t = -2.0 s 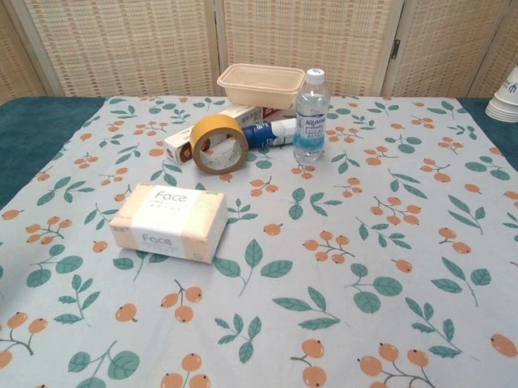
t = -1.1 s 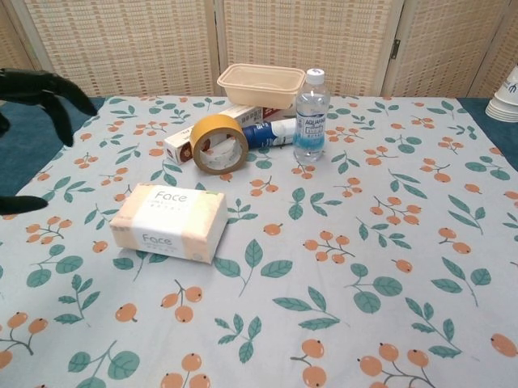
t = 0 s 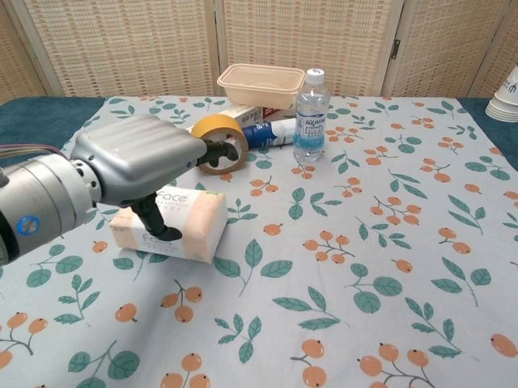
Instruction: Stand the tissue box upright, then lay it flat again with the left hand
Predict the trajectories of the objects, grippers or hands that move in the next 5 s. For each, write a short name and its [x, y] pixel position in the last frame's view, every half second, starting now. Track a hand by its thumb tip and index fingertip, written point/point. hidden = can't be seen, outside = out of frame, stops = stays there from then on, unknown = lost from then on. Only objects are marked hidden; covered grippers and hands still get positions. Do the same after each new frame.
peach and white tissue pack: [169, 221] [169, 221] [170, 221] [168, 220] [220, 165] [202, 129] [170, 146] [167, 161] [162, 174] [160, 179] [160, 182]
left robot hand: [180, 235]/[236, 158] [188, 242]/[243, 168] [186, 247]/[237, 182] [178, 245]/[219, 195] [236, 184]/[256, 116] [211, 129]/[193, 67] [177, 147]/[152, 89] [174, 160]/[145, 109] [168, 172]/[139, 125] [166, 179]/[132, 124] [165, 185]/[124, 115]

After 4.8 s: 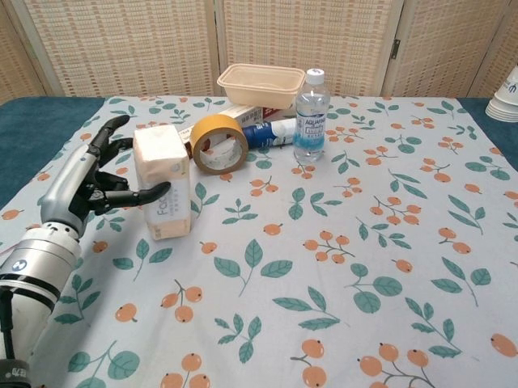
peach and white tissue pack: [163, 181] [155, 184] [155, 184] [154, 184] [154, 184] [154, 184] [154, 184] [154, 184] [154, 184] [152, 184] [149, 184]
left robot hand: [169, 186]/[128, 118] [159, 184]/[119, 111] [106, 174]/[62, 88] [69, 158]/[29, 57] [88, 171]/[112, 76] [135, 170]/[174, 85] [154, 165]/[183, 85] [158, 167]/[182, 89] [156, 174]/[176, 100] [147, 177]/[165, 106] [136, 179]/[154, 109]

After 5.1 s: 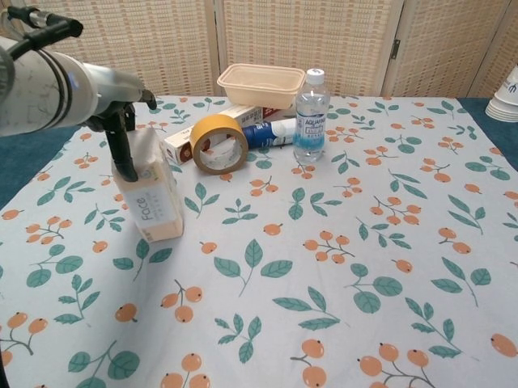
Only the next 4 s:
peach and white tissue pack: [148, 184] [162, 147] [195, 108] [192, 100] [173, 151] [179, 164] [191, 192] [187, 201] [185, 205]
left robot hand: [134, 179]/[154, 108] [151, 141]/[158, 89] [167, 105]/[161, 48] [151, 109]/[138, 63] [136, 172]/[122, 122] [144, 188]/[127, 139] [158, 213]/[144, 164] [155, 222]/[142, 174] [155, 227]/[125, 160]

